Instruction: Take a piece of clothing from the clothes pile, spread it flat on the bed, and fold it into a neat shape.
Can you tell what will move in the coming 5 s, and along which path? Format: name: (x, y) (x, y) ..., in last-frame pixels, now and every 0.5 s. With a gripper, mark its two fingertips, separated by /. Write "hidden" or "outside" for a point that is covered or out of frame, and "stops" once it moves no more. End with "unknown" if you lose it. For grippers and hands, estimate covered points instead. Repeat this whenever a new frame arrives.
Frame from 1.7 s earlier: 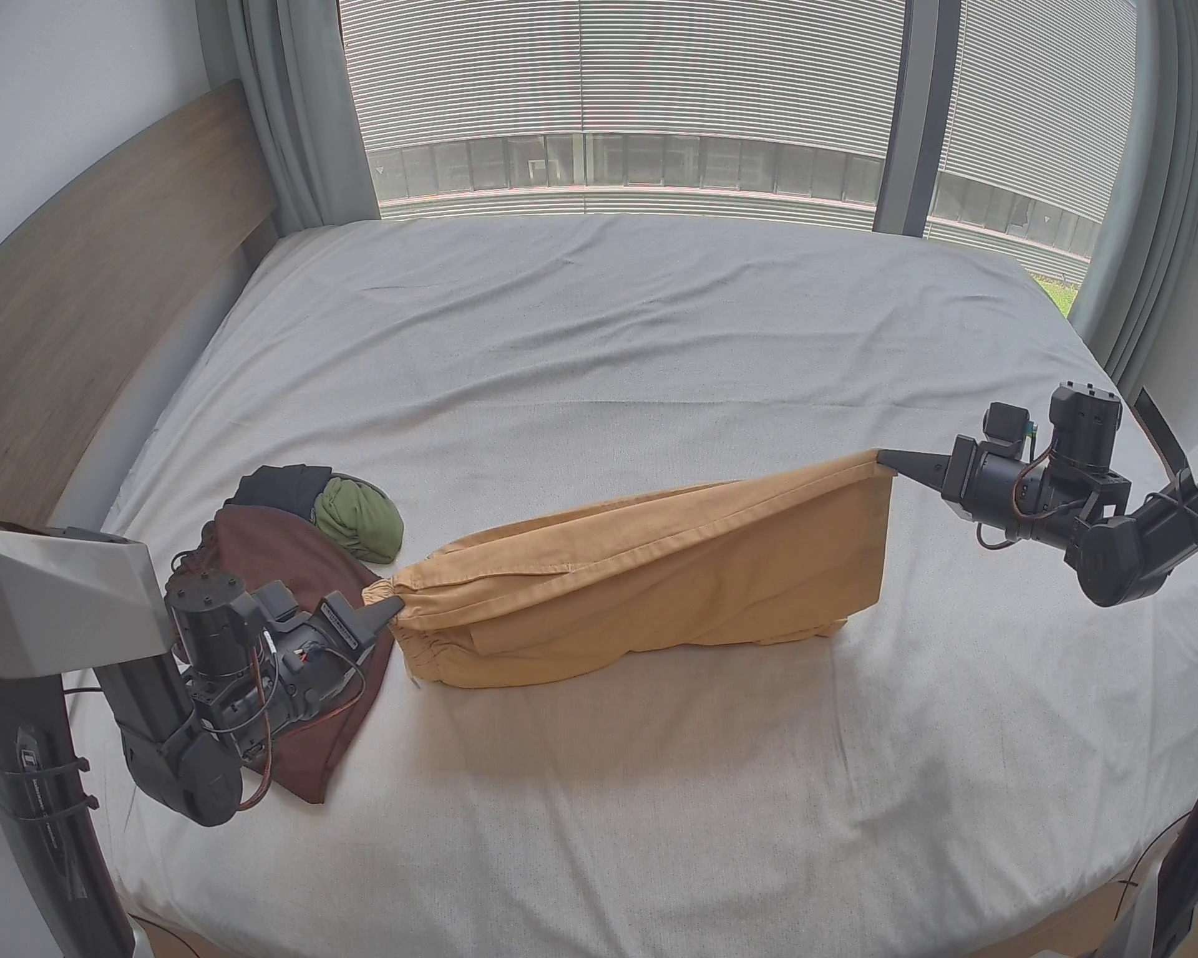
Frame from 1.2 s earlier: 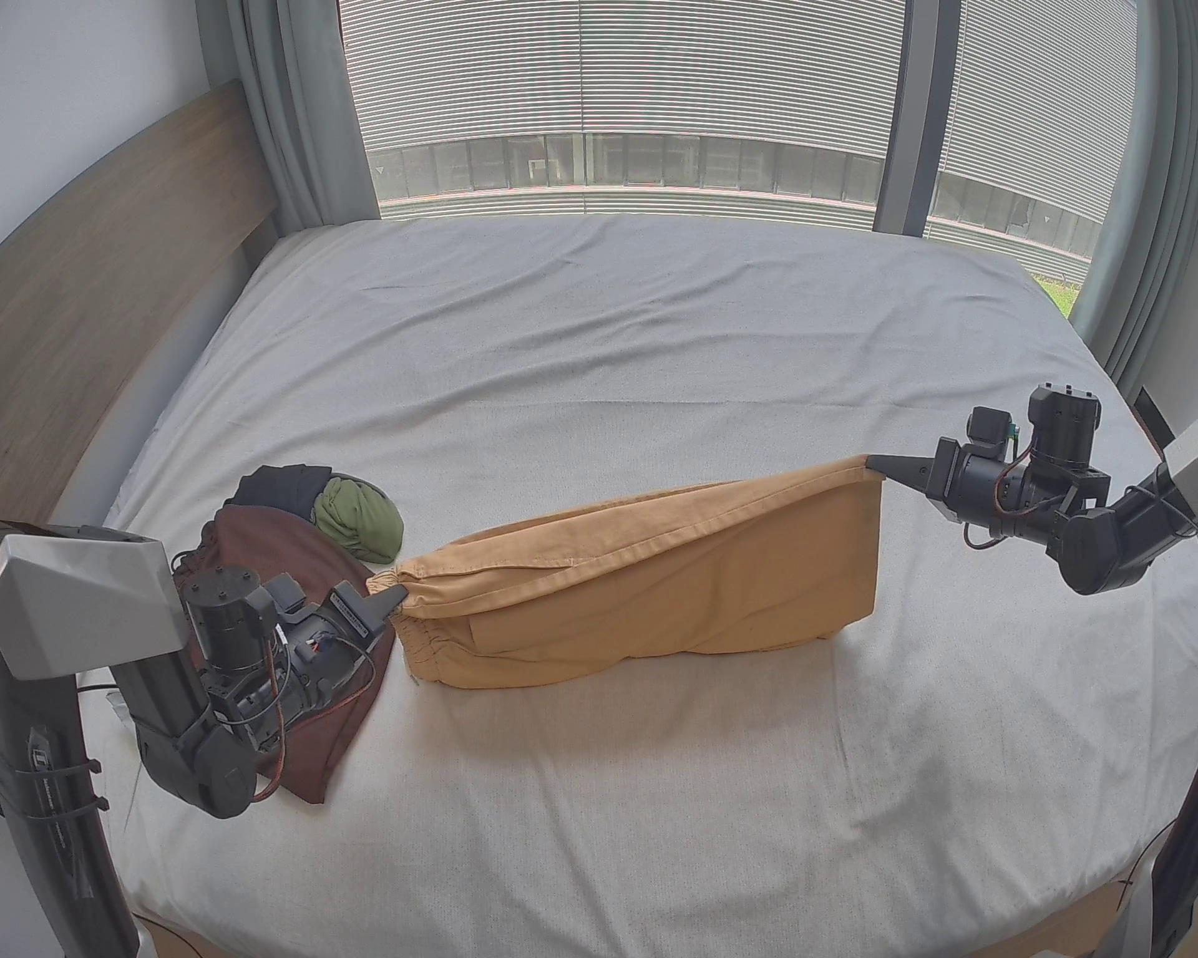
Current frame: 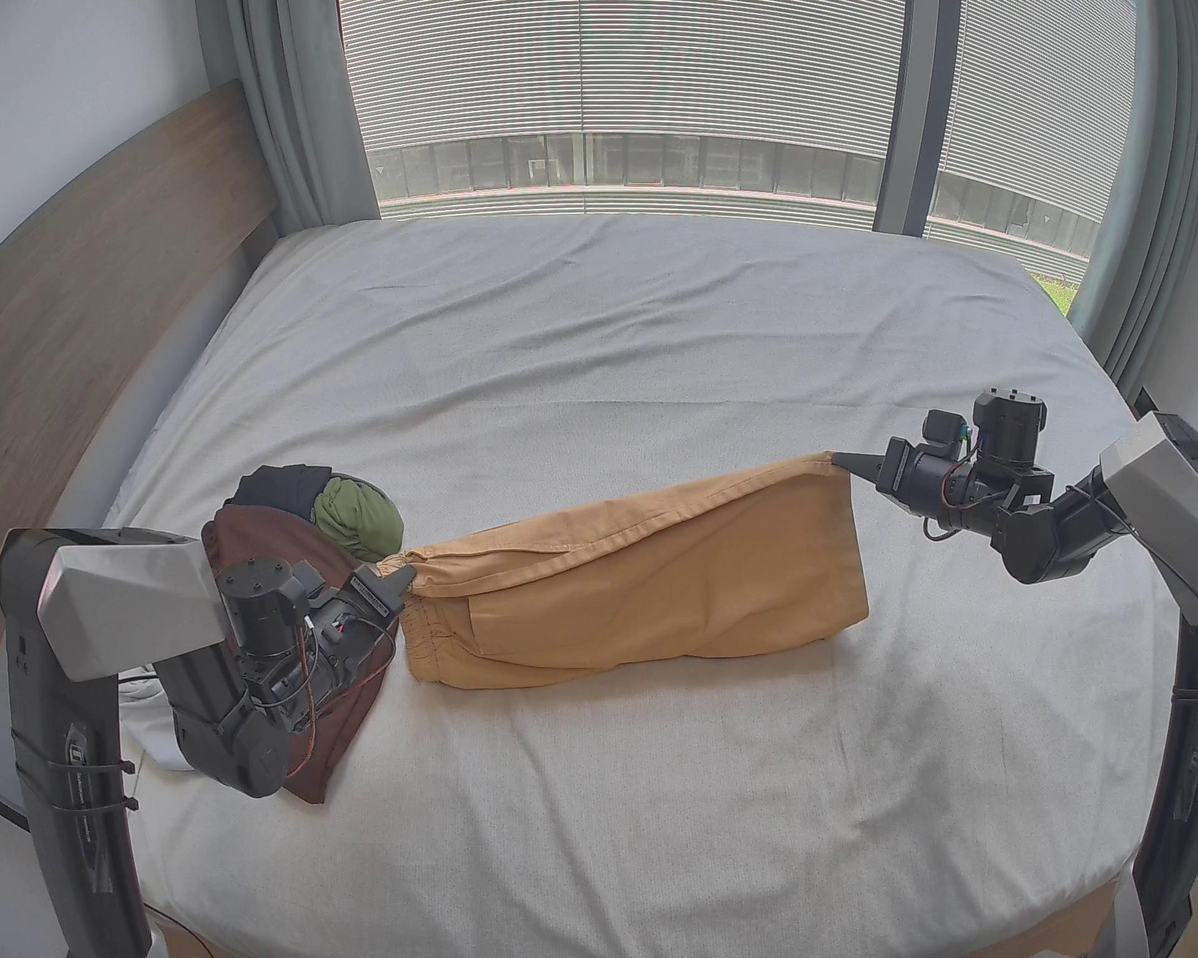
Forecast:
robot's left gripper: (406, 573)/(409, 569) (406, 567)/(410, 563) (405, 572)/(417, 556) (374, 569)/(411, 518) (392, 591)/(432, 541) (400, 621)/(448, 578) (399, 628)/(447, 586) stops
robot's right gripper: (836, 456)/(839, 458) (823, 462)/(825, 464) (818, 463)/(824, 467) (806, 461)/(849, 486) (830, 529)/(875, 558) (836, 582)/(880, 611) (821, 610)/(865, 639) (785, 619)/(829, 649) (752, 604)/(794, 637) (736, 577)/(770, 612) (728, 585)/(762, 618)

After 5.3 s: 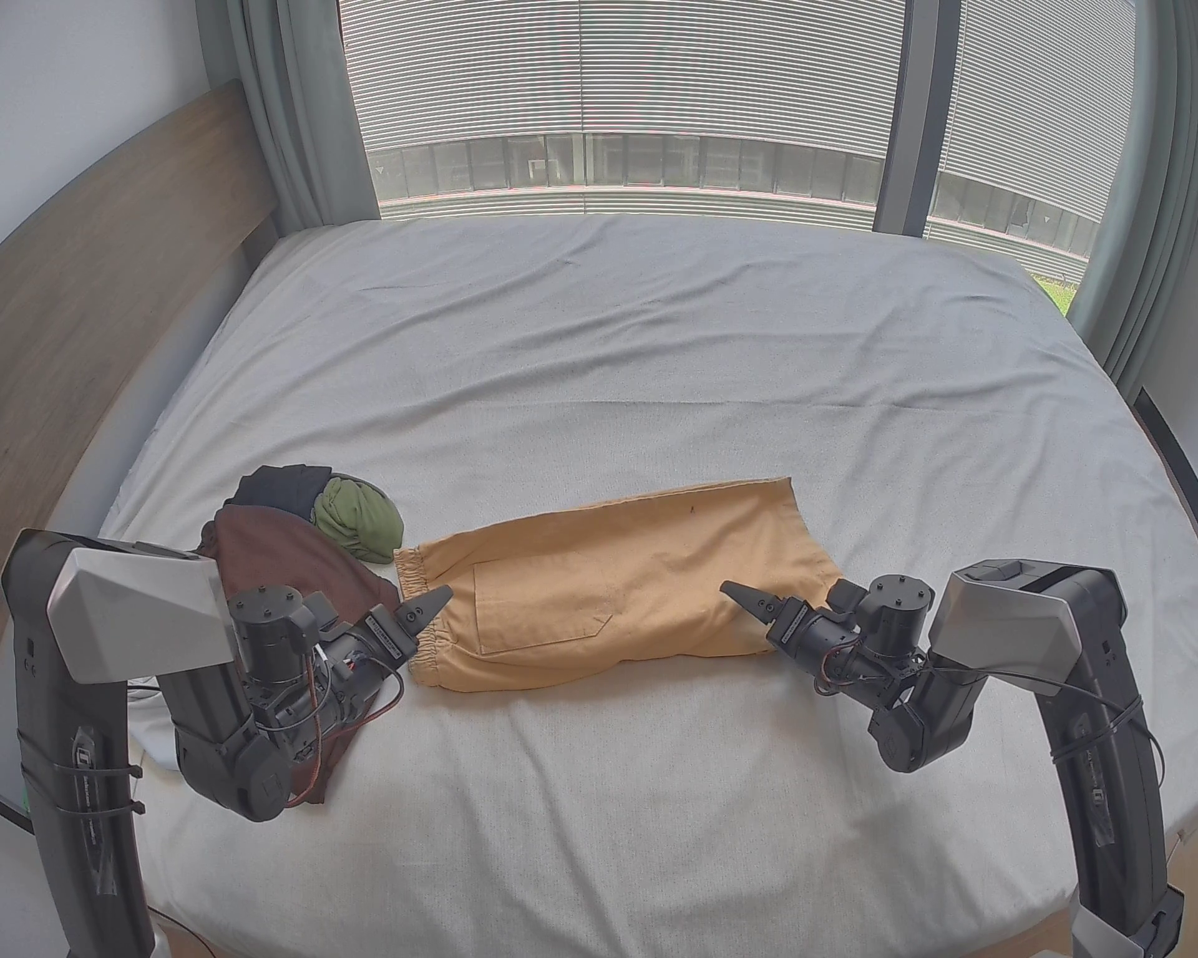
tan shorts: (631, 586) (635, 597) (638, 608) (672, 661) (702, 694) stops
robot's left gripper: (400, 633)/(448, 591) (400, 634)/(451, 597) (393, 632)/(448, 599) (390, 630)/(445, 597) (394, 636)/(449, 603) (396, 638)/(451, 606) (406, 661)/(462, 631) (421, 683)/(477, 652) (432, 713)/(489, 683) (463, 724)/(519, 693) (477, 730)/(533, 698)
robot's right gripper: (727, 583)/(761, 614) (742, 607)/(744, 609) (759, 640)/(761, 642) (807, 727)/(810, 728) (835, 749)/(838, 750) (800, 787)/(856, 797) (757, 804)/(812, 800) (739, 701)/(786, 700) (763, 665)/(807, 669) stops

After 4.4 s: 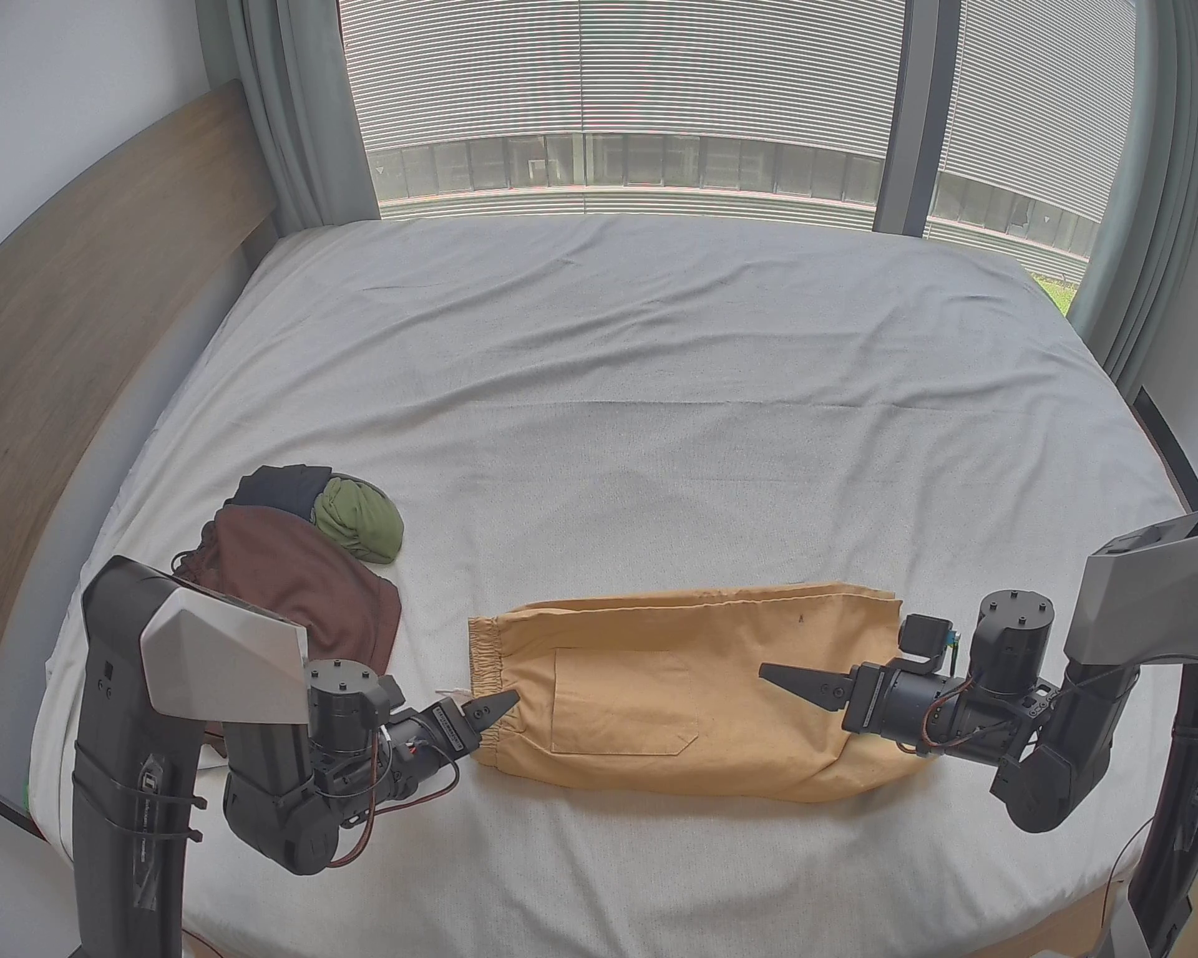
tan shorts: (702, 694) (702, 693) (702, 693) (702, 692) (701, 692) (689, 694) (655, 700) (628, 705) (619, 707) (633, 707) (651, 702)
robot's left gripper: (457, 725)/(514, 694) (475, 728)/(530, 695) (497, 725)/(550, 687) (501, 715)/(554, 677) (510, 704)/(534, 687) (500, 694)/(508, 687) (442, 690)/(450, 683) (417, 687)/(425, 680) (401, 687)/(409, 682) (459, 675)/(469, 670) (513, 668)/(524, 665)

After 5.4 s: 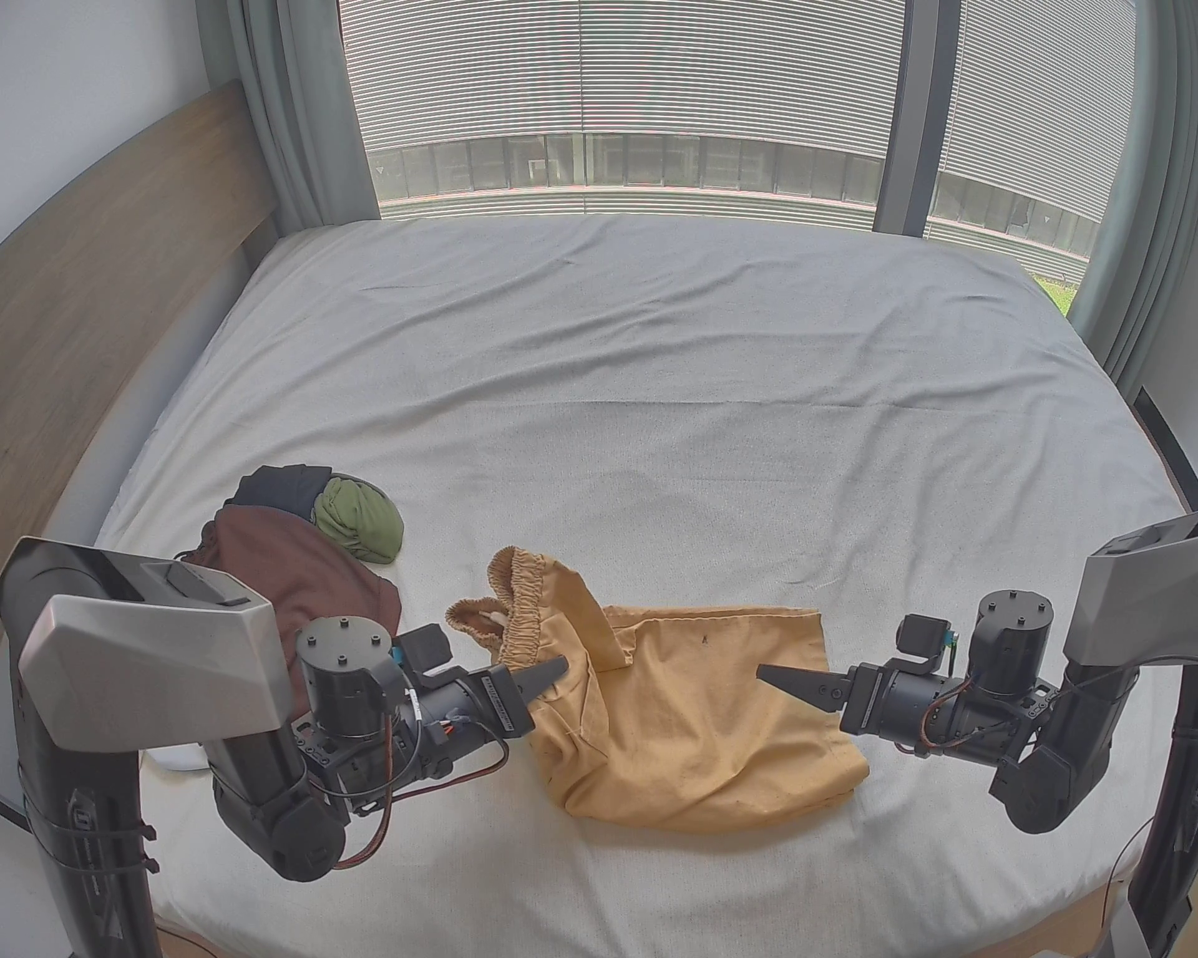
tan shorts: (666, 698) (685, 698) (698, 702) (723, 711) (729, 716) stops
robot's left gripper: (551, 664)/(562, 661) (617, 659)/(628, 657) (677, 670)/(689, 669) (737, 685)/(749, 684) (754, 695)/(766, 694) (749, 692)/(781, 691) (738, 673)/(814, 670) (627, 651)/(700, 639) (481, 681)/(543, 679) (471, 685)/(532, 682) (473, 692)/(534, 689)
robot's right gripper: (762, 665)/(807, 669) (768, 646)/(811, 652) (806, 584)/(844, 602) (820, 565)/(856, 585) (821, 561)/(857, 582) (821, 562)/(857, 582) (820, 565)/(857, 585) (801, 595)/(842, 610) (764, 641)/(810, 647) (753, 639)/(799, 644) (784, 635)/(787, 636)

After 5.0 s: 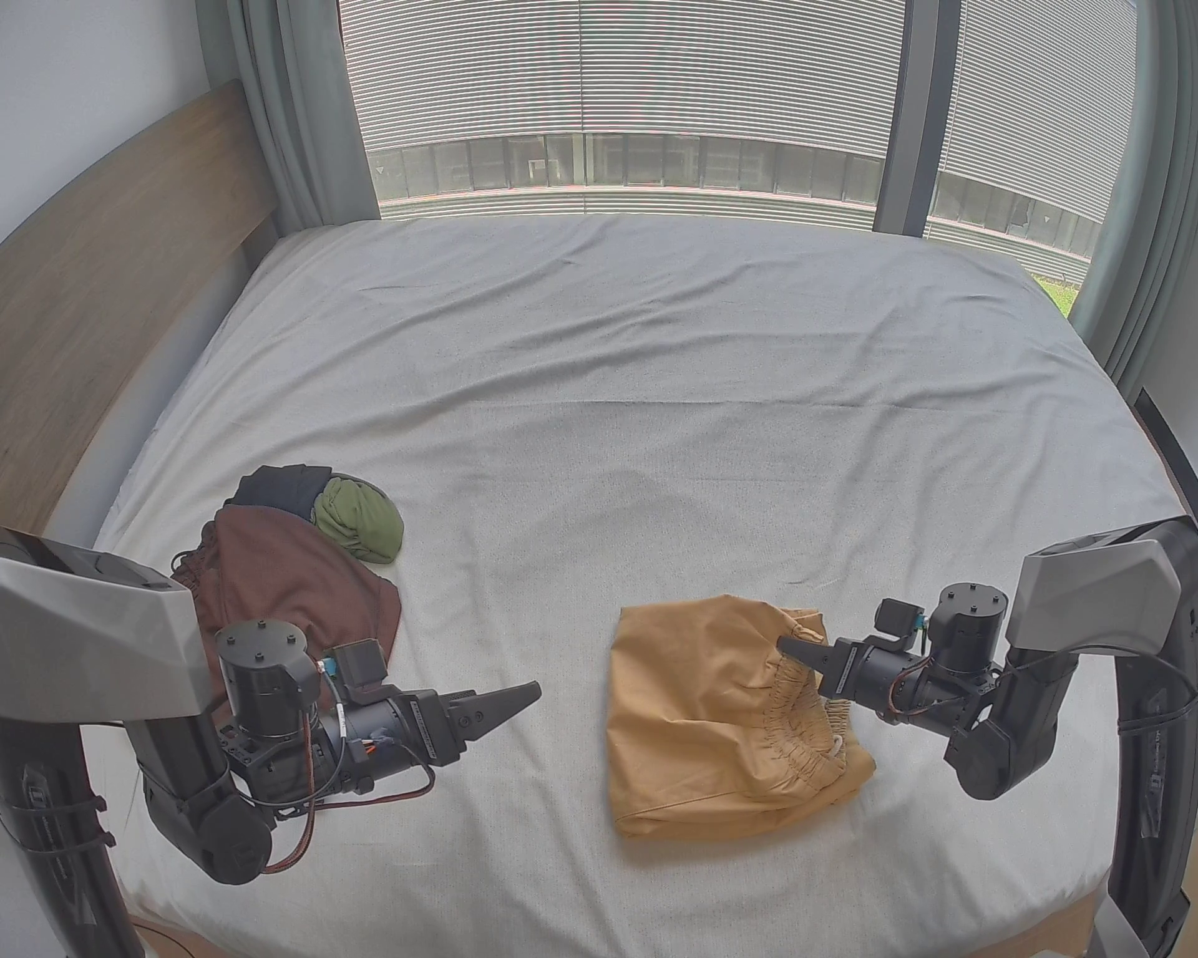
robot's left gripper: (473, 692)/(534, 689) (475, 700)/(537, 696) (477, 708)/(539, 704) (478, 711)/(540, 708) stops
robot's right gripper: (784, 635)/(787, 636) (827, 620)/(831, 621) (839, 637)/(843, 638) (824, 633)/(860, 643) (830, 663)/(882, 657) (804, 697)/(857, 680) (794, 704)/(828, 694) (812, 698)/(814, 698) (807, 695)/(826, 689) (774, 703)/(825, 684) (795, 694)/(798, 693)

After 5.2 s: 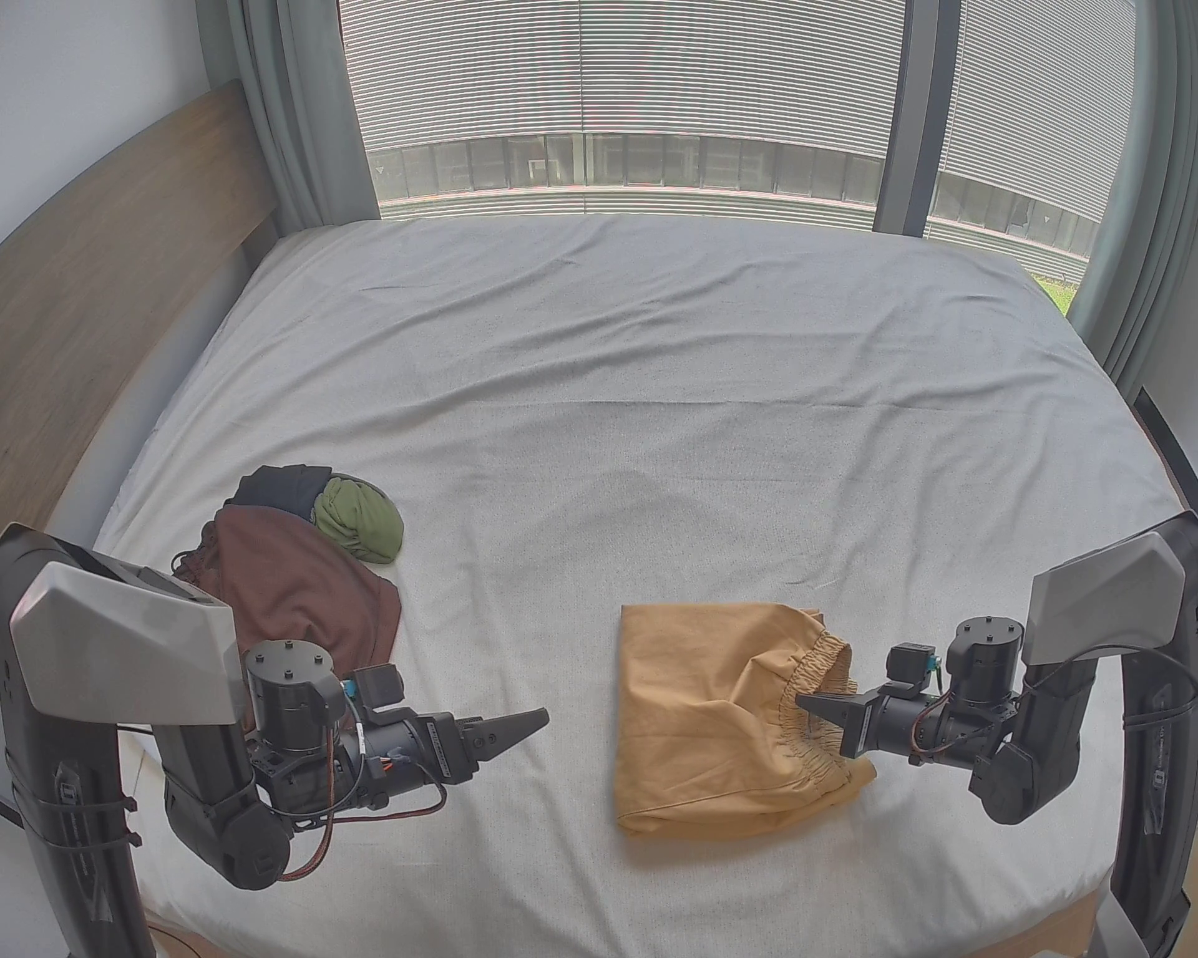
tan shorts: (736, 720) (740, 719) (740, 719) (739, 720) (738, 720) (736, 720) (733, 720) (727, 702) (721, 658) (709, 590) (696, 529)
robot's right gripper: (799, 693)/(801, 692) (838, 673)/(841, 673) (846, 681)/(848, 681) (825, 714)/(874, 706) (802, 744)/(849, 749) (775, 738)/(816, 755) (782, 743)/(809, 754) (786, 740)/(796, 743) (778, 647)/(783, 649) (771, 535)/(773, 540) (746, 444)/(748, 452)

